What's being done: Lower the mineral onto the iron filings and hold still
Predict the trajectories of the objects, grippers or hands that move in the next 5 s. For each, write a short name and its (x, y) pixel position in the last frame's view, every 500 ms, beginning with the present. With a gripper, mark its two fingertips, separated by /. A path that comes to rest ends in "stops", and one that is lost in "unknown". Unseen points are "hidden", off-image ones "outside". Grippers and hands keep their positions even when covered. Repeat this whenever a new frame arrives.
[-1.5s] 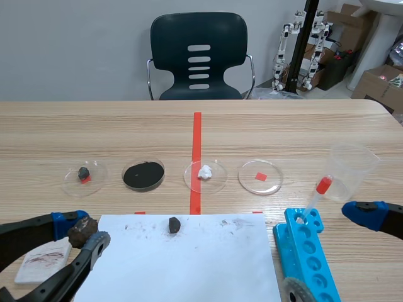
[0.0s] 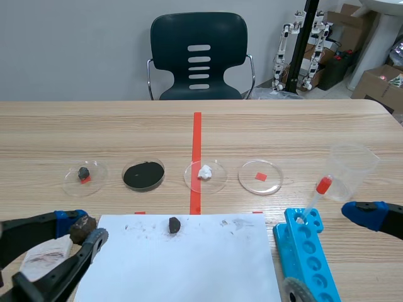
brown mineral rock: (82, 230) (90, 198) hidden hidden hidden hidden hidden hidden hidden (129, 126) (131, 179)
robot's left gripper: (85, 218)/(96, 227) (94, 185)/(104, 188) (143, 169)/(150, 171) (148, 163)/(155, 163) (138, 172)/(145, 172) (141, 173)/(147, 173) (141, 173)/(147, 173) (141, 173)/(147, 173) (142, 156)/(149, 156) (134, 120)/(142, 123) (134, 172)/(144, 180)

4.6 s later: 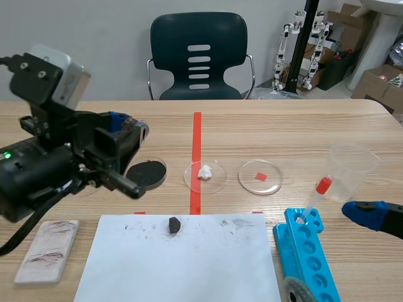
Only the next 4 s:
brown mineral rock: (129, 126) (132, 193) (132, 236) (127, 235) stops
robot's left gripper: (131, 123)/(140, 127) (135, 190)/(146, 200) (132, 223)/(144, 237) stops

